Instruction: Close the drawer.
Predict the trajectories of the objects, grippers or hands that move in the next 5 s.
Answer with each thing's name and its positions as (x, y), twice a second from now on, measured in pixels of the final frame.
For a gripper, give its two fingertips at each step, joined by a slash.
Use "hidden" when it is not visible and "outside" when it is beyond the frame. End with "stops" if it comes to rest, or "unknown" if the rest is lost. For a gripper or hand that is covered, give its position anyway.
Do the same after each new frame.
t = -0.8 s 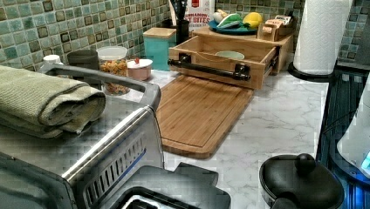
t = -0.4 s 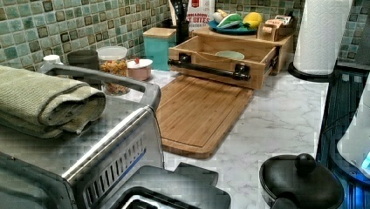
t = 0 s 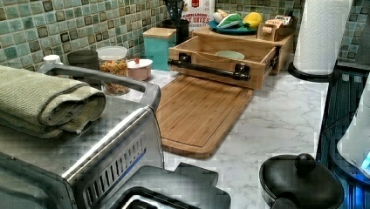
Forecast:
wooden drawer with black handle: (223, 60) (223, 60) (223, 60) (223, 60) (223, 60) (223, 60) (223, 60) (225, 58) (231, 54) (237, 49) (241, 47)
black robot gripper: (173, 25)/(176, 25) (180, 41)/(184, 40) (176, 57)/(180, 56) (177, 68)/(182, 68) (179, 80)/(183, 80) (191, 90)/(195, 89) (200, 89)/(204, 88) (206, 78)/(210, 78) (212, 72)/(216, 72) (219, 70)/(222, 70) (223, 68)/(226, 68)

